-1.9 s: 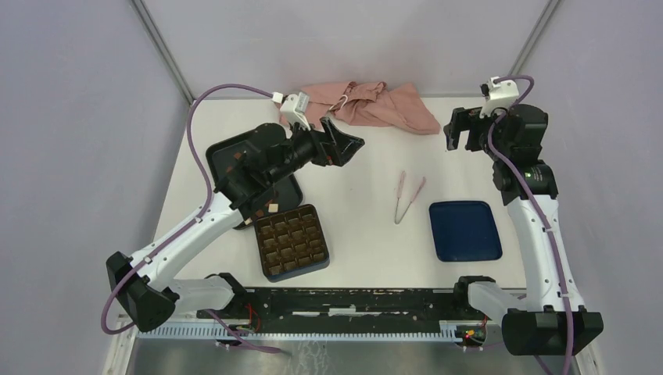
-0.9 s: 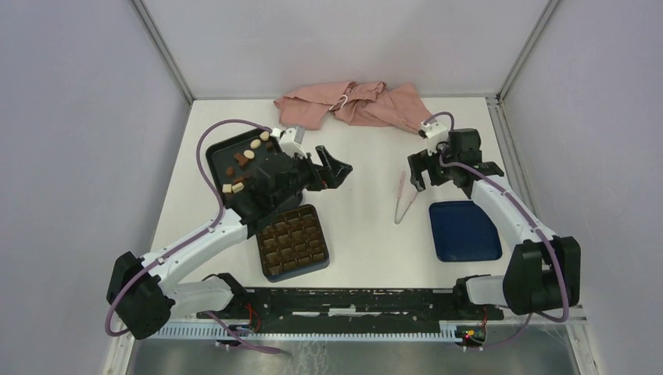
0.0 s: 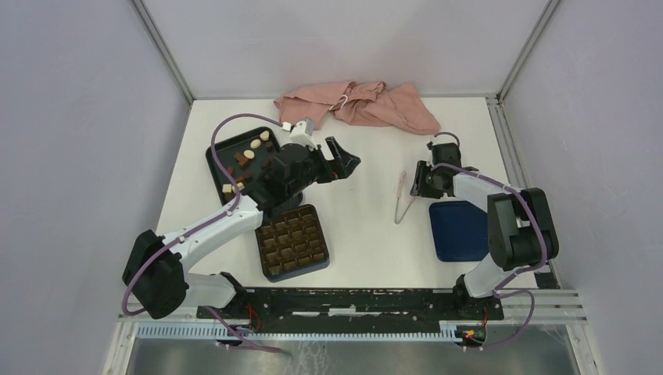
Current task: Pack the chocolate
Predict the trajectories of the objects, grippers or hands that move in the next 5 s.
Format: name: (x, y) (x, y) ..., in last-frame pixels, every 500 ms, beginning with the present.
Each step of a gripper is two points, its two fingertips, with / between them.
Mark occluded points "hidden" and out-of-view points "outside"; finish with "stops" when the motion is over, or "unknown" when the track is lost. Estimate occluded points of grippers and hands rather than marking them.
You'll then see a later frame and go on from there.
pink-tipped tongs: (406, 197) (411, 200) (405, 146) (401, 128) (398, 136) (396, 143) (394, 150) (400, 143) (402, 133) (401, 131) (396, 133)
robot's left gripper: (335, 162)/(358, 158) (352, 168)/(372, 165) (358, 148)/(369, 153) (380, 136)/(382, 156) (399, 136)/(404, 152) (410, 149)/(410, 149) (405, 158)/(405, 158) (386, 145)/(391, 167) (379, 144)/(384, 160) (399, 143)/(403, 160) (407, 147)/(412, 158)
robot's right gripper: (412, 192)/(422, 193) (416, 189)/(417, 189) (401, 132)/(401, 132) (396, 111)/(396, 111) (389, 120)/(389, 120) (387, 126)/(387, 126) (389, 132)/(389, 132) (394, 125)/(394, 125) (397, 113)/(397, 113) (396, 113)/(396, 113) (388, 119)/(388, 119)

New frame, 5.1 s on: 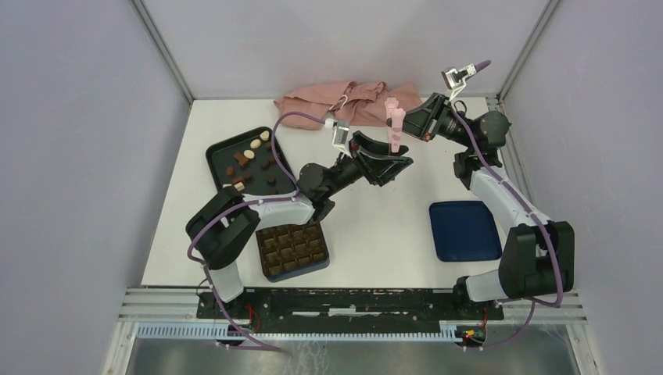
pink-tipped tongs: (395, 134) (395, 133) (395, 133) (395, 133) (392, 134) (383, 133) (347, 118) (300, 131) (271, 158) (258, 165) (261, 171)
robot's left gripper: (408, 147)/(412, 158) (409, 146)/(412, 157) (408, 143)/(412, 152) (409, 143)/(411, 150) (409, 144)/(412, 150) (400, 144)/(403, 149) (360, 126)/(362, 127) (302, 149)/(310, 144) (268, 174)/(277, 170) (256, 182)/(266, 178) (258, 184)/(268, 181)
robot's right gripper: (388, 119)/(388, 119) (388, 118)/(388, 118) (388, 118)/(388, 118) (388, 118)/(388, 118) (388, 119)/(388, 119) (394, 118)/(394, 115) (412, 121)/(415, 116) (409, 146)/(415, 141) (408, 155)/(413, 150) stops

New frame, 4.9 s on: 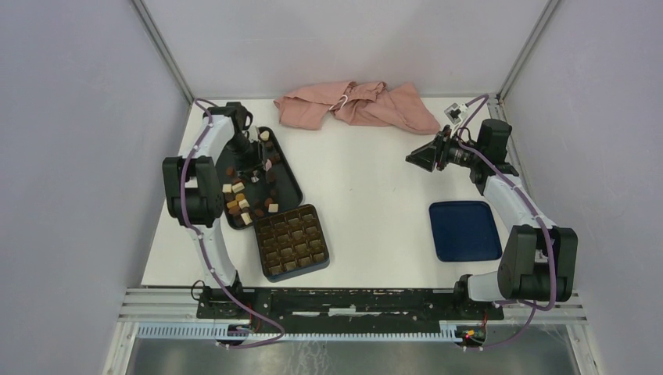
pink-tipped tongs: (261, 171) (261, 170) (261, 170) (261, 170) (261, 171) (267, 170) (280, 181) (301, 210) (300, 221) stops
small dark chocolate: hidden hidden hidden hidden hidden hidden (269, 202) (287, 233) (287, 242) stops
robot's left gripper: (258, 185)/(268, 182) (259, 186)/(269, 183) (260, 184)/(268, 182) (260, 185)/(268, 183) (259, 184)/(266, 182) (262, 182)/(269, 179) (280, 194)/(287, 192) (298, 228)/(305, 227) (296, 236)/(304, 235) (294, 238)/(302, 238) (293, 240)/(301, 240)

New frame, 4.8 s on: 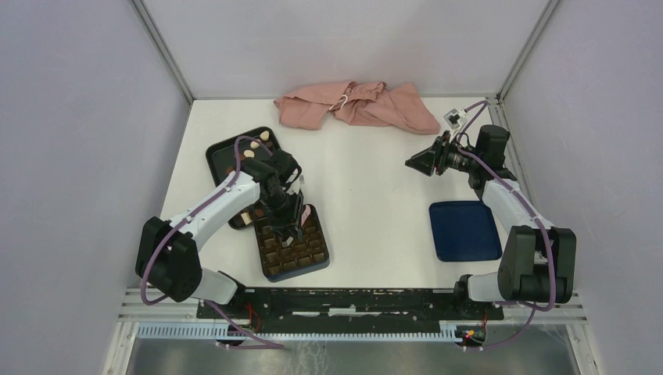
pink-tipped tongs: (297, 225) (297, 225) (295, 193) (288, 172) (275, 172) (268, 183) (261, 188) (263, 190) (265, 189) stops
robot's left gripper: (293, 240)/(301, 240) (292, 240)/(302, 240) (300, 219)/(307, 218) (291, 182)/(296, 181) (275, 184)/(280, 184) (271, 196)/(276, 195) (266, 203)/(271, 201) (265, 208)/(271, 206) (264, 202)/(271, 199) stops
robot's right gripper: (406, 161)/(412, 157) (406, 161)/(412, 157) (382, 182)/(386, 174) (328, 219)/(333, 211) (314, 221)/(322, 215) (317, 218)/(324, 209) (344, 196)/(349, 186) stops

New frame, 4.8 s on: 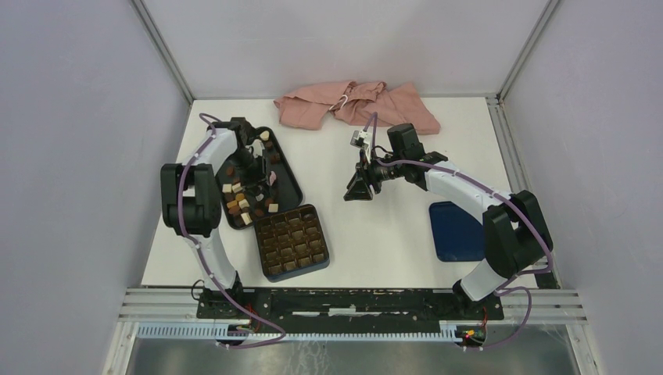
pink-tipped tongs: (266, 185) (267, 185) (270, 188) (277, 196) (284, 205) (283, 226) (283, 233) (285, 232) (286, 233) (285, 234) (281, 223)
round dark chocolate: hidden hidden hidden hidden (273, 234) (272, 255) (273, 260) stops
robot's left gripper: (264, 200)/(272, 197) (267, 198)/(273, 195) (268, 198)/(274, 196) (270, 192)/(275, 190) (287, 218)/(293, 216) (283, 244)/(289, 242) stops
robot's right gripper: (345, 197)/(347, 187) (345, 197)/(347, 187) (345, 197)/(347, 187) (349, 197)/(351, 187) (362, 191)/(366, 180) (368, 191)/(371, 180) (369, 199)/(371, 188) stops

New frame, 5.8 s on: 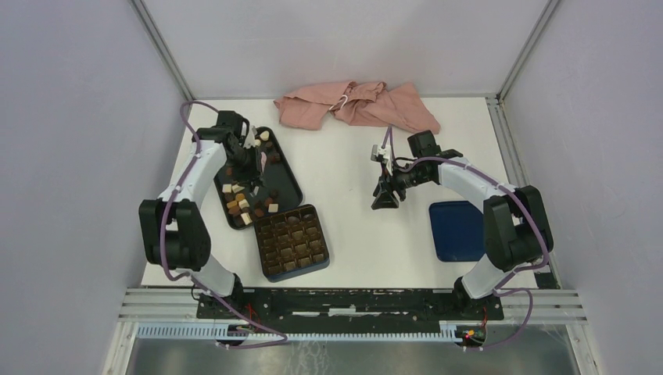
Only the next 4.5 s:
pink-tipped tongs: (259, 172) (249, 166) (237, 164) (234, 165) (238, 166) (240, 167) (236, 166) (234, 165) (239, 168) (242, 168)
robot's left gripper: (260, 187)/(266, 186) (247, 190)/(254, 189) (235, 183)/(242, 182) (233, 185)/(240, 183) (242, 184)/(247, 182) (241, 185)/(247, 184) (237, 182)/(243, 180) (234, 184)/(243, 181) (239, 184)/(248, 181) (244, 184)/(252, 181)

